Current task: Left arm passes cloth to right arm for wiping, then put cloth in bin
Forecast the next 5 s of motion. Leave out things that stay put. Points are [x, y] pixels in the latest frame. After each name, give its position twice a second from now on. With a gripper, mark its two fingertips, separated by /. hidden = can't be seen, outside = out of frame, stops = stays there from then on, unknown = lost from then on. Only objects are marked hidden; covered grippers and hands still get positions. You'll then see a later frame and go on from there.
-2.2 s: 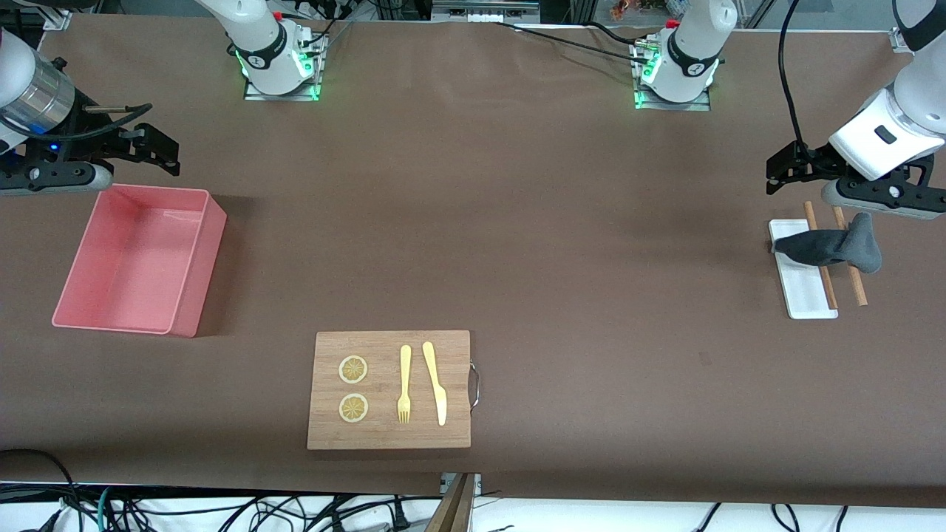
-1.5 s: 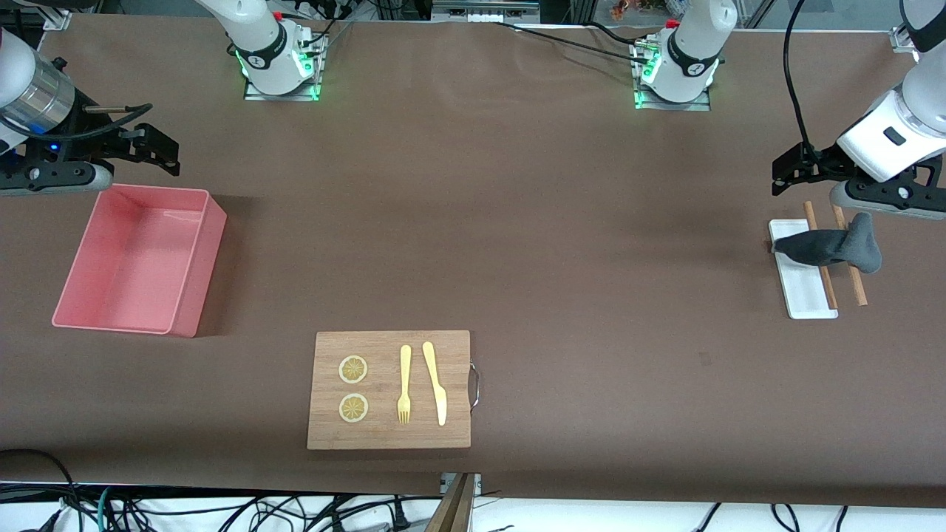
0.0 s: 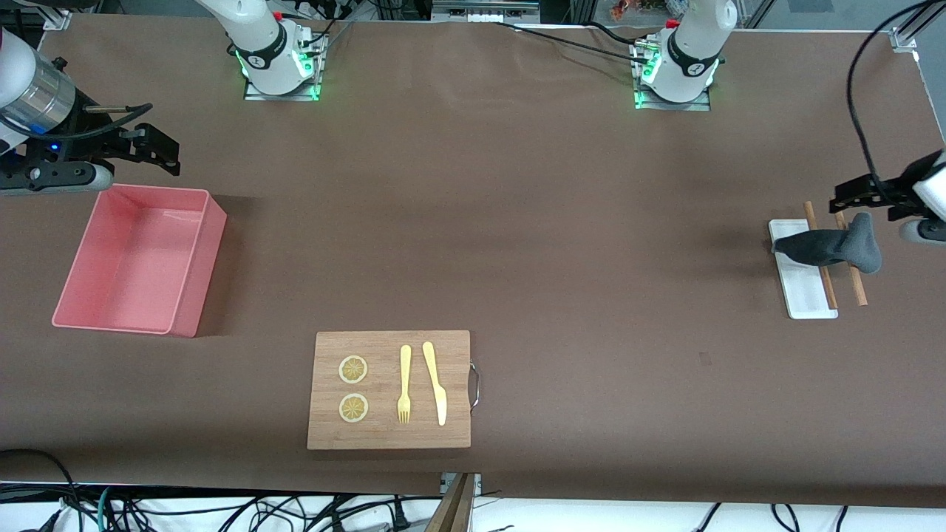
dark grey cloth: [837, 245] [837, 245] [837, 245] [836, 245] [834, 245] [846, 243] [865, 240] [861, 238] [772, 232] [620, 230] [492, 214]
robot's left gripper: [831, 208]/[886, 214] [894, 197]/[935, 212] [895, 209]/[911, 231] [870, 226]/[874, 250] [861, 224]/[862, 242] [863, 232]/[863, 234] [889, 220]/[889, 221] [911, 200]/[912, 201] [792, 202]/[794, 202] [627, 203]/[629, 203] [493, 188]/[495, 188]
robot's right gripper: [114, 174]/[175, 171] [114, 174]/[175, 170] [114, 174]/[175, 170] [114, 174]/[175, 170] [115, 173]/[175, 170] [122, 182]/[180, 179] [77, 116]/[143, 111] [152, 169]/[200, 140] [250, 214]/[270, 168] [335, 222]/[336, 171] [395, 238]/[396, 189]

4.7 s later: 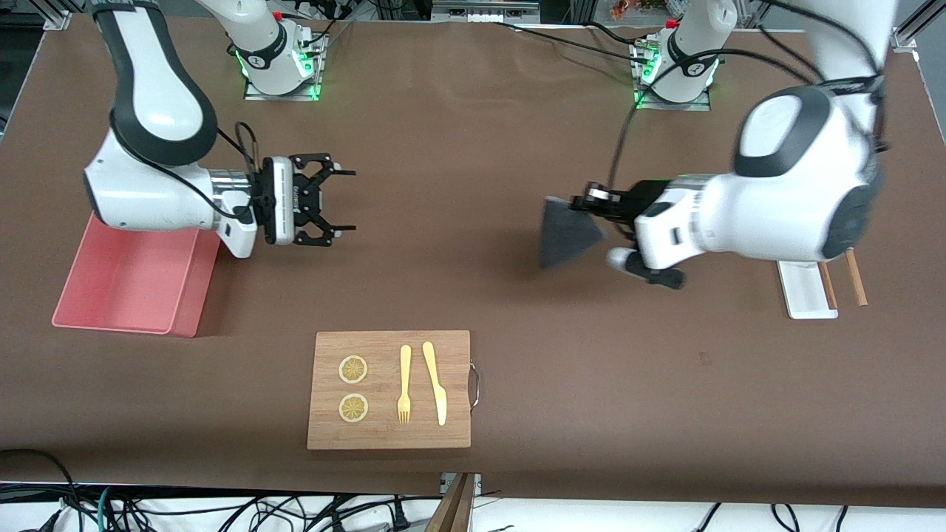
dark grey cloth: [565, 232] [464, 207] [451, 203] [438, 200] [437, 203] [406, 211] [344, 208] [280, 210] [245, 228] [262, 254] [283, 273]
robot's left gripper: [571, 201]/[573, 201] [466, 176]/[468, 177] [439, 157]/[440, 158] [438, 161]/[440, 162] [439, 162]/[440, 163] [441, 159]/[463, 180] [524, 200]/[565, 229] [680, 249]/[731, 276] [796, 231]/[859, 254] [780, 193]/[840, 205] [771, 188]/[831, 201]
robot's right gripper: [356, 226]/[356, 176] [407, 241]/[409, 192] [424, 239]/[424, 192] [433, 232]/[433, 200] [435, 220]/[435, 219] [406, 229]/[406, 227] [325, 214]/[326, 213] [249, 192]/[250, 191] [226, 194]/[228, 194] [251, 237]/[253, 236] [273, 262]/[274, 261]

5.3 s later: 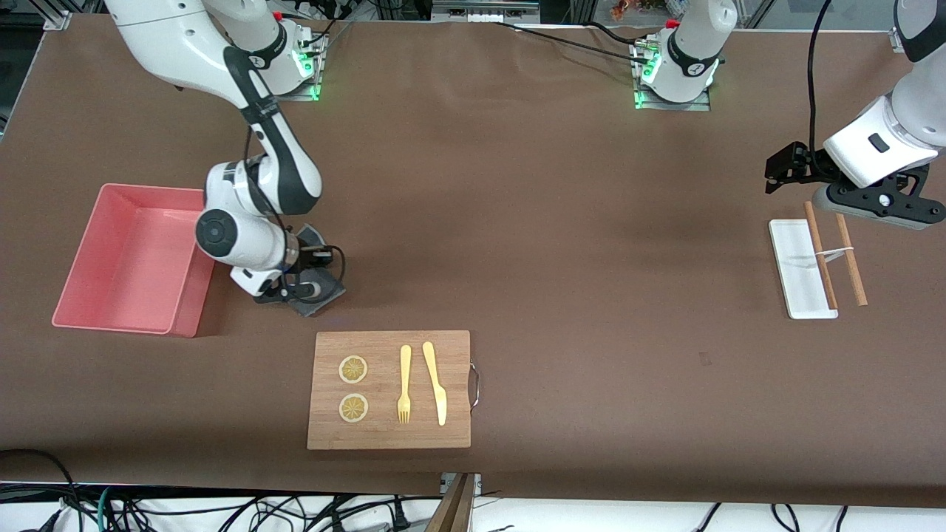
dark grey cloth: [313, 276] [374, 278] [433, 273] [424, 259] [370, 270] [303, 277] [250, 273] [206, 265] [157, 248] [123, 245] [145, 258]
robot's right gripper: [318, 265]/[320, 265] [387, 262]/[389, 262] [442, 251]/[444, 251] [415, 254]/[417, 254] [354, 271]/[356, 270] [281, 274]/[283, 273] [230, 276]/[231, 276] [190, 250]/[191, 249] [123, 224]/[125, 223] [104, 228]/[106, 227] [86, 236]/[113, 233]

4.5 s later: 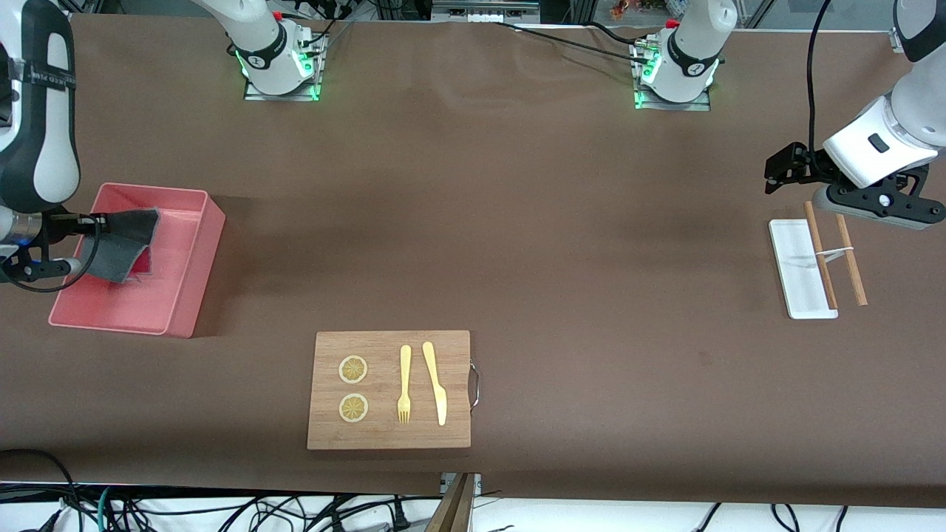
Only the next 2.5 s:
dark grey cloth: [121, 245] [146, 259] [163, 267] stops
robot's right gripper: [104, 228]/[106, 228] [84, 237]/[113, 234] [62, 256]/[116, 243] [92, 220]/[147, 211] [101, 181]/[156, 175] [114, 158]/[171, 152]

